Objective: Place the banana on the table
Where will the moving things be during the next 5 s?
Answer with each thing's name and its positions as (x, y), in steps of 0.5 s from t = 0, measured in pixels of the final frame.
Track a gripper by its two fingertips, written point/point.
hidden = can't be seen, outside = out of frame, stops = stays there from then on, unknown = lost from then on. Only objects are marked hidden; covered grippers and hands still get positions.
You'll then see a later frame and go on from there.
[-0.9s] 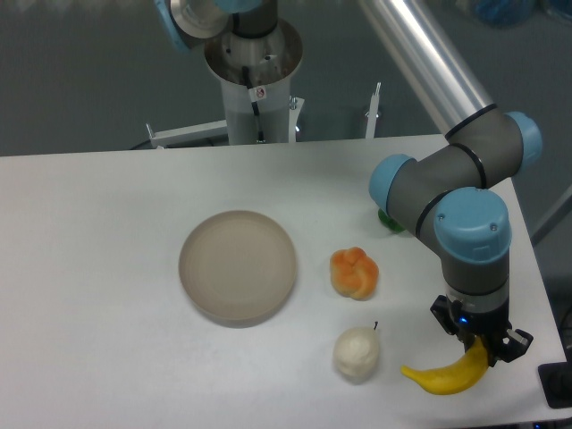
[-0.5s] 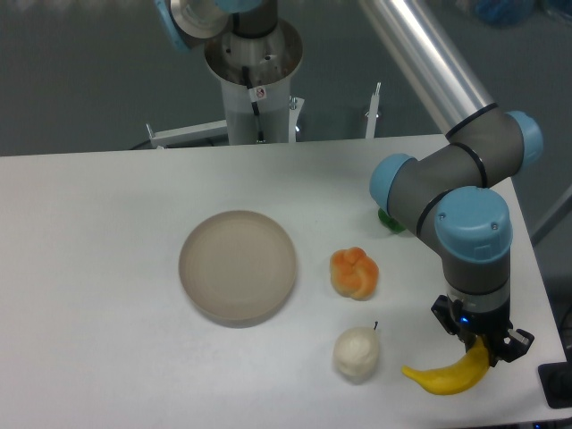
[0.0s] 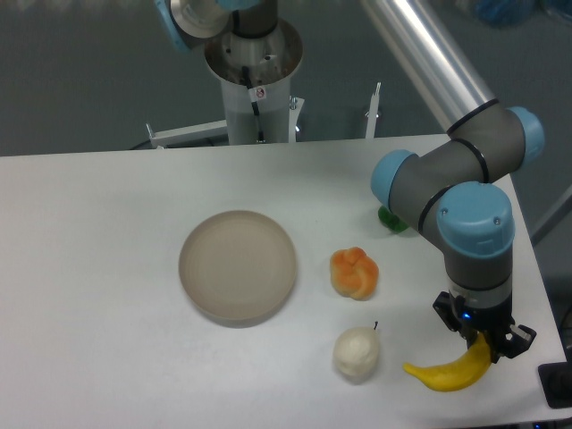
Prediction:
yellow banana: (453, 369) (446, 331) (434, 268) (416, 233) (419, 241) (447, 284) (447, 325) (439, 332) (433, 335) stops
gripper: (492, 357)/(477, 350) (484, 322)/(469, 315) (476, 246)/(462, 238) (445, 218)/(433, 211) (451, 227)/(437, 221) (476, 268)/(462, 264) (473, 310)/(459, 306) (462, 322)/(449, 318) stops

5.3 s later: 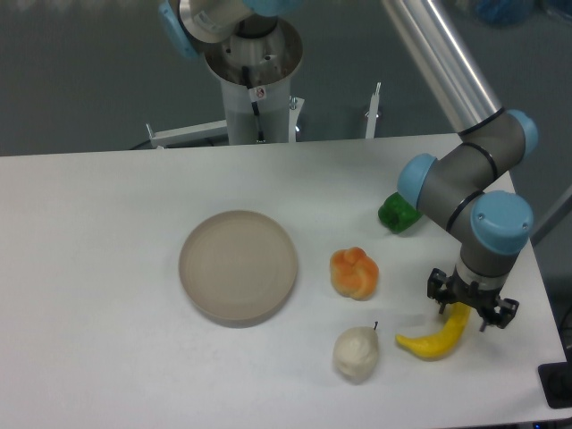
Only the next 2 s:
gripper: (487, 327)/(439, 306) (507, 331)/(453, 310) (513, 329)/(454, 308) (519, 321)/(461, 300) (518, 322)/(460, 301)

